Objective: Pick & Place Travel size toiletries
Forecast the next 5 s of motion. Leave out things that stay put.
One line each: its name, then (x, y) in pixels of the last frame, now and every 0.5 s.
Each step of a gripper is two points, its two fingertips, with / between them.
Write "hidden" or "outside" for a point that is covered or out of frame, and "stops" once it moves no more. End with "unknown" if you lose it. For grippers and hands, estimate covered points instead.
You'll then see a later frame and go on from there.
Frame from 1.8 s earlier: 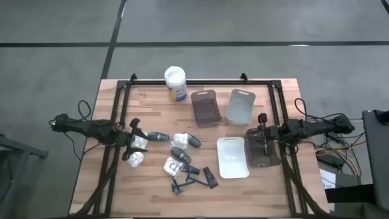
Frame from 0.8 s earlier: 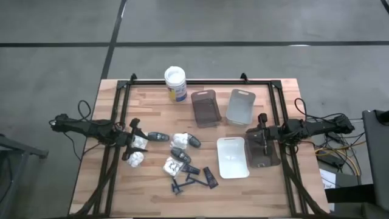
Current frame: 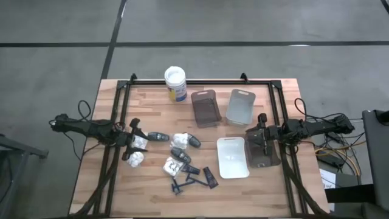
robot's right gripper: (246, 140)/(245, 132) (246, 140)/(245, 132) (246, 139)/(245, 133) (246, 138)/(246, 134) (246, 137)/(246, 134) (247, 138)/(246, 136) (246, 140)/(245, 137) (240, 142)/(240, 139) (230, 151)/(229, 146) (219, 159)/(217, 154) (214, 172)/(211, 165)

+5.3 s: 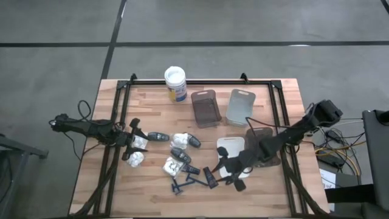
blue razor: (196, 180) (196, 180) (196, 180) (196, 180) (196, 180) (196, 180) (196, 180) (196, 180) (197, 179) (199, 173) (201, 168)
robot's right gripper: (215, 182)/(211, 174) (213, 199)/(210, 191) (209, 199)/(207, 194) (205, 192)/(202, 185) (202, 195)/(198, 185) (205, 191)/(203, 183) (205, 187)/(204, 180) (203, 185)/(203, 179) (204, 181)/(204, 180) (204, 181)/(203, 180) (206, 175)/(206, 174)

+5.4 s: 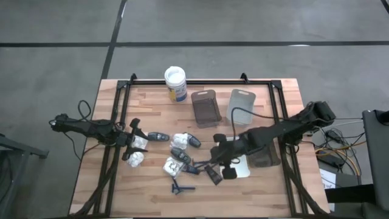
blue razor: (202, 162) (214, 138) (217, 120) (208, 112) (204, 106) (208, 102) (209, 103) (209, 106) stops
robot's right gripper: (211, 162)/(211, 161) (222, 138)/(222, 138) (226, 120)/(226, 119) (215, 114)/(216, 113) (205, 110)/(205, 109) (213, 107)/(213, 106) (213, 110)/(214, 109) (211, 111)/(215, 108) (201, 116)/(204, 111) (198, 136)/(199, 126) (199, 141)/(200, 129)

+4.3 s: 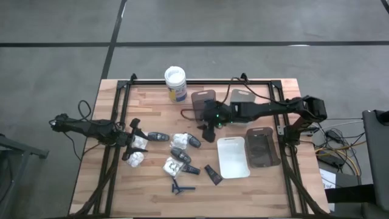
robot's right gripper: (197, 128)/(199, 121) (199, 141)/(200, 129) (198, 143)/(199, 131) (198, 144)/(198, 135) (198, 144)/(198, 136) (199, 146)/(200, 136) (197, 147)/(198, 136) (197, 148)/(197, 139) (207, 139)/(208, 131) (210, 129)/(211, 121) (203, 140)/(204, 130)

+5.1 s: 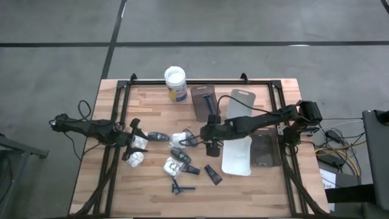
gray mini deodorant: (190, 138) (190, 138) (190, 138) (190, 138) (190, 138) (193, 137) (199, 138) (205, 137) (209, 128) (218, 119) (229, 115)
robot's right gripper: (203, 142)/(203, 131) (202, 149)/(203, 136) (192, 148)/(194, 136) (189, 144)/(192, 134) (195, 143)/(197, 136) (202, 144)/(202, 137) (208, 144)/(208, 137) (213, 143)/(212, 136) (216, 134)/(217, 127) (223, 128)/(225, 121) (230, 125)/(234, 120)

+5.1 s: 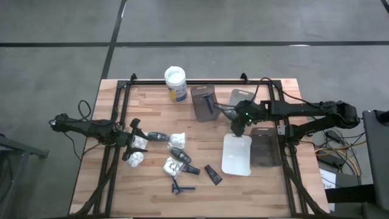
gray mini deodorant: (231, 114) (237, 111) (242, 109) stops
robot's right gripper: (232, 123)/(235, 118) (239, 113)/(244, 110) (243, 115)/(249, 112) (240, 115)/(248, 111) (233, 115)/(241, 110) (227, 120)/(232, 115) (209, 134)/(212, 126) (191, 155)/(193, 145) (180, 161)/(182, 150) (181, 161)/(183, 150) (183, 158)/(185, 150)

